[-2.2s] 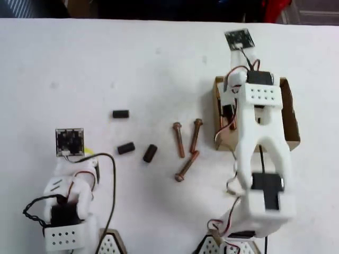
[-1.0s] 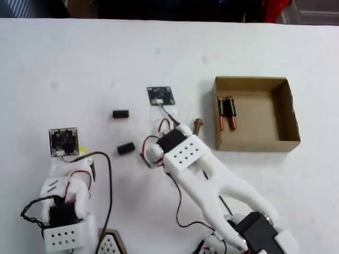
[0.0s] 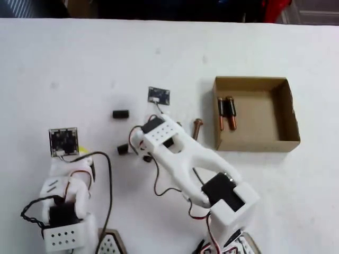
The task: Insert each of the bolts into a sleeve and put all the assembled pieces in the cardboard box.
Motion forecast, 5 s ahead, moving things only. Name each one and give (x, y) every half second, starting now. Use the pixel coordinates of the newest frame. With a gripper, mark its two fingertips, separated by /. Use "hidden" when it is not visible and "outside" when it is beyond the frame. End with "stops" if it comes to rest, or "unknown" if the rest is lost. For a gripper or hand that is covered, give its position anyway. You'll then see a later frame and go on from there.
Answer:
black sleeve: (150, 153) (161, 153) (170, 152) (174, 151) (175, 151) (175, 151) (175, 151) (174, 151) (175, 151) (174, 152) (172, 153)
right gripper: (146, 156)/(167, 155) (158, 156)/(176, 154) (167, 153)/(183, 149) (170, 151)/(184, 143) (170, 147)/(183, 138) (167, 143)/(182, 137) (163, 150)/(181, 146) (162, 152)/(181, 150) (167, 152)/(184, 153) (167, 155)/(182, 154) (165, 157)/(179, 153)

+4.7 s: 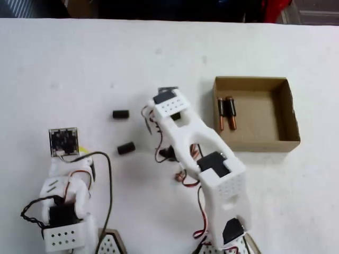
black sleeve: (173, 152) (172, 153) (172, 154) (172, 154) hidden hidden (210, 134) (217, 135) (219, 133) (219, 135) (228, 134)
left gripper: (75, 147)/(79, 147) (75, 147)/(79, 147) (75, 147)/(79, 147) (75, 147)/(79, 147) (75, 147)/(79, 147) (75, 147)/(79, 147) (76, 148)/(80, 147) (82, 150)/(87, 150) (84, 152)/(88, 152) (88, 150)/(92, 150) (100, 137)/(105, 138)
right gripper: (166, 156)/(181, 154) (165, 158)/(178, 153) (167, 160)/(177, 151) (167, 156)/(177, 147) (170, 134)/(180, 127) (191, 129)/(201, 121) (207, 137)/(216, 131) (212, 138)/(223, 134) (212, 134)/(224, 131) (213, 136)/(225, 133) (221, 133)/(234, 133)

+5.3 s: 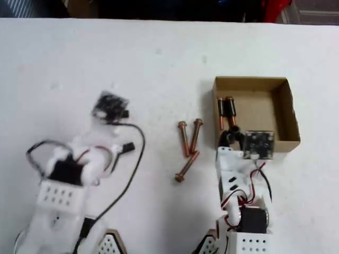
black sleeve: (234, 133) (245, 130) stops
copper bolt: (184, 139) (184, 139) (184, 139) (185, 139) (185, 139) (180, 141) (179, 141) (177, 141) (175, 140) (175, 140) (173, 142)
copper bolt: (195, 135) (195, 135) (195, 135) (200, 138) stops
left gripper: (108, 130)/(112, 131) (150, 115)/(156, 116) (164, 120)/(174, 120) (172, 128)/(196, 128) (168, 131)/(197, 129) (169, 132)/(181, 128) (169, 132)/(178, 129) (166, 130)/(183, 127) (162, 129)/(189, 125) (162, 135)/(188, 127) (162, 140)/(182, 132)
right gripper: (226, 132)/(239, 133) (237, 128)/(251, 130) stops

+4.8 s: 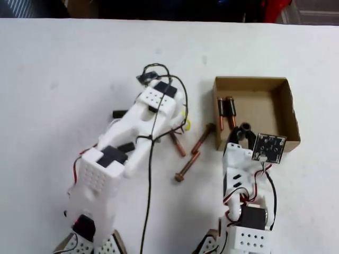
black sleeve: (245, 130) (245, 130) (237, 130) (227, 130) (215, 130) (198, 133) (184, 133) (172, 132) (164, 134) (160, 136) (158, 137)
copper bolt: (175, 140) (170, 145) (160, 148) (149, 151) (139, 151) (133, 136) (128, 121) (125, 105) (132, 100) (146, 102) (147, 108)
left gripper: (162, 140)/(188, 129) (162, 141)/(173, 136) (155, 142)/(164, 140) (147, 144)/(155, 145) (139, 143)/(146, 146) (132, 131)/(139, 134) (127, 117)/(135, 119) (122, 102)/(131, 102) (128, 97)/(139, 98) (141, 99)/(153, 102) (141, 105)/(155, 108)
right gripper: (237, 128)/(251, 130) (237, 128)/(251, 130) (229, 128)/(243, 130) (219, 128)/(233, 129) (208, 129)/(221, 128) (190, 133)/(204, 130) (177, 133)/(190, 129) (164, 133)/(177, 128) (156, 135)/(169, 128) (152, 137)/(164, 129) (150, 139)/(162, 130)

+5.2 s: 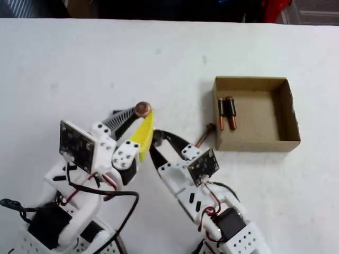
black sleeve: (157, 138) (158, 139) (158, 141) (158, 142) (158, 142) (158, 142) (157, 143) (157, 144) (162, 142) (187, 139) (228, 128)
copper bolt: (144, 112) (147, 117) (148, 119) (152, 123) (155, 129) (156, 137) (157, 143) (157, 145) (162, 143) (187, 140) (228, 130)
left gripper: (137, 108)/(151, 111) (141, 115)/(155, 118) (142, 117)/(156, 120) (146, 121)/(159, 124) (148, 126)/(162, 130) (149, 131)/(165, 136) (146, 128)/(174, 141) (137, 117)/(170, 131) (92, 115)/(101, 118) (78, 126)/(81, 126) (86, 142)/(90, 143)
right gripper: (150, 139)/(162, 131) (150, 140)/(162, 132) (151, 142)/(162, 134) (151, 143)/(162, 135) (151, 143)/(163, 135) (151, 144)/(164, 137) (150, 144)/(163, 137) (150, 145)/(163, 138) (155, 143)/(167, 136) (180, 139)/(192, 134) (221, 128)/(235, 126)

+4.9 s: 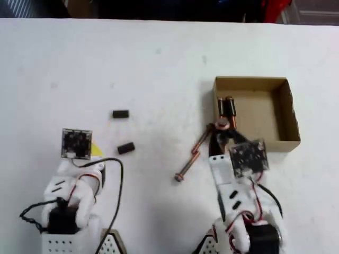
black sleeve: (222, 133) (252, 108) hidden hidden (240, 109) hidden hidden hidden hidden (240, 109) (240, 109)
copper bolt: (222, 135) (252, 112) (249, 110) (246, 110) (242, 113) hidden hidden hidden hidden (241, 115) (241, 115)
left gripper: (85, 140)/(89, 140) (89, 152)/(93, 153) (90, 156)/(94, 156) (91, 158)/(95, 159) (91, 158)/(95, 159) (89, 158)/(93, 159) (86, 158)/(90, 158) (82, 158)/(87, 158) (74, 158)/(78, 157) (64, 158)/(68, 157) (62, 158)/(66, 157)
right gripper: (215, 132)/(229, 130) (245, 109)/(258, 108) (242, 106)/(256, 106) (240, 104)/(253, 104) (235, 104)/(252, 102) (223, 104)/(240, 100) (205, 104)/(221, 98) (188, 103)/(201, 96) (161, 118)/(172, 108) (134, 139)/(141, 127) (131, 143)/(136, 130)

